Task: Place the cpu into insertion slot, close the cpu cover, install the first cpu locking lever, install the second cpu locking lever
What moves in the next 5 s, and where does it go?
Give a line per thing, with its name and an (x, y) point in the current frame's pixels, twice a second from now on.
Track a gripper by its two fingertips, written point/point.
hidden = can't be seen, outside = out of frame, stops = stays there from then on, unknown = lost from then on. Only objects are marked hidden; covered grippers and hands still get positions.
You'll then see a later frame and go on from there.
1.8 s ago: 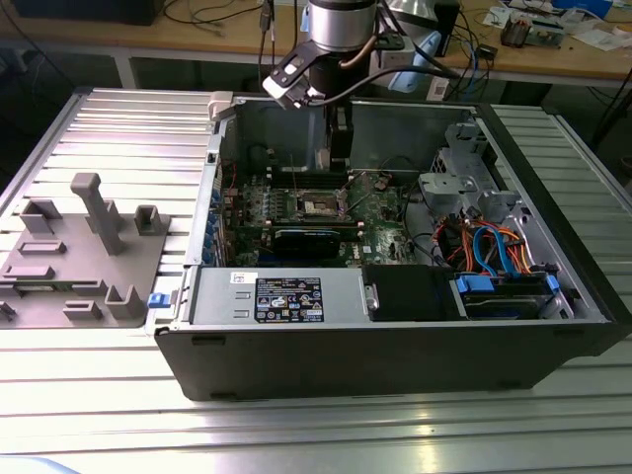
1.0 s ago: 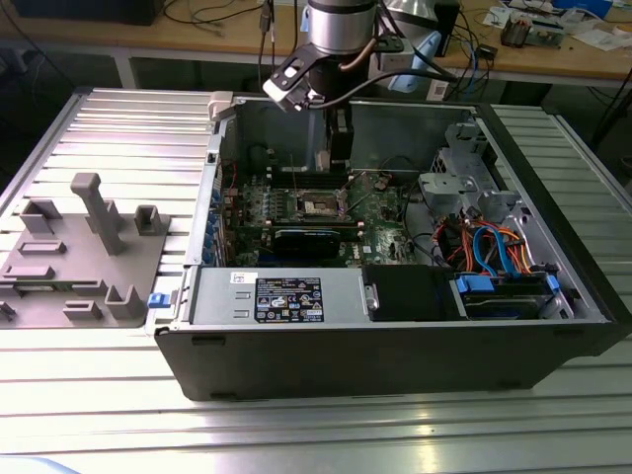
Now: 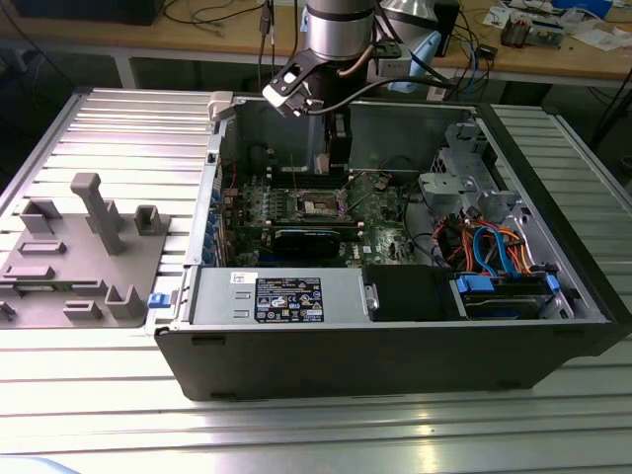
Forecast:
square silver CPU: (332, 165) (332, 165) (332, 166) (331, 168) (330, 170) (330, 172) (329, 174) (328, 176) (328, 177) stops
gripper: (335, 174)/(333, 156) (335, 174)/(333, 156) (335, 176)/(333, 157) (334, 178)/(332, 160) (333, 180)/(331, 161) (332, 181)/(330, 163) (331, 184)/(329, 165) (331, 186)/(329, 168) (331, 188)/(328, 170) stops

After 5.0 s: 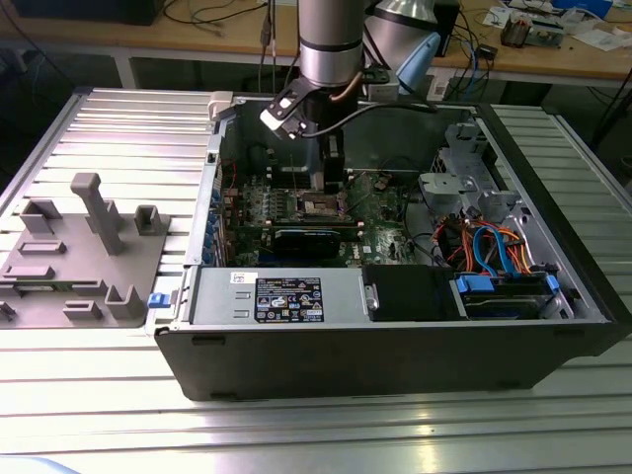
square silver CPU: (327, 181) (326, 183) (326, 185) (325, 186) (324, 188) (323, 191) (323, 193) (322, 196) stops
gripper: (330, 192)/(328, 174) (329, 194)/(327, 177) (329, 196)/(327, 178) (329, 197)/(326, 179) (328, 199)/(326, 182) (327, 202)/(325, 184) (325, 205)/(323, 188) (325, 207)/(323, 189) stops

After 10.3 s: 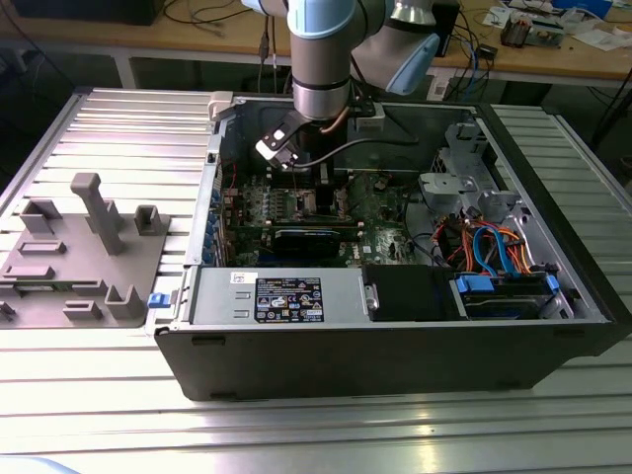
gripper: (323, 214)/(321, 197) (323, 214)/(321, 197) (323, 216)/(321, 193) (323, 216)/(321, 193) (324, 213)/(321, 190) (324, 210)/(322, 190) (323, 204)/(322, 193) (322, 198)/(322, 198) stops

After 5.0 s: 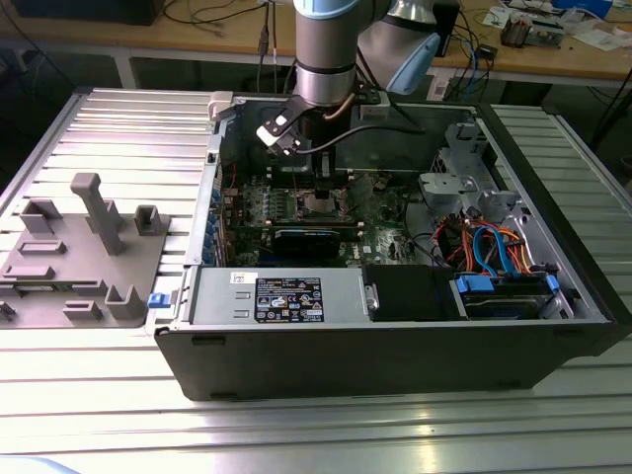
gripper: (322, 197)/(322, 196) (322, 196)/(322, 196) (322, 196)/(322, 196) (322, 196)/(322, 196) (321, 194)/(321, 194) (322, 193)/(322, 192) (322, 186)/(322, 186) (322, 182)/(322, 181) (322, 179)/(322, 179) stops

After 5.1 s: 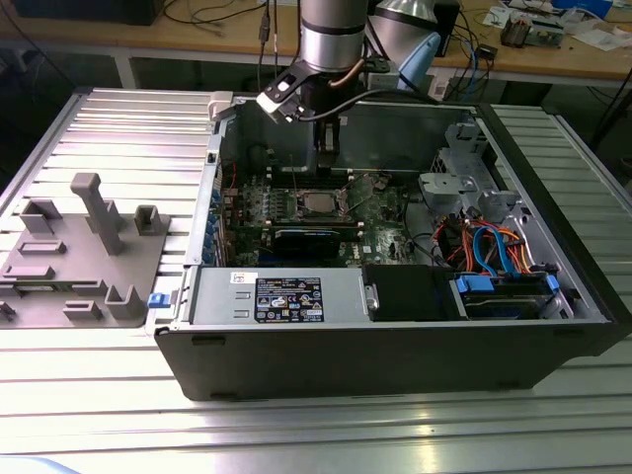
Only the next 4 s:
gripper: (323, 175)/(323, 175) (325, 175)/(324, 175) (327, 175)/(327, 175) (328, 175)/(328, 175) (328, 175)/(328, 175) (331, 176)/(331, 175) (334, 176)/(334, 175) stops

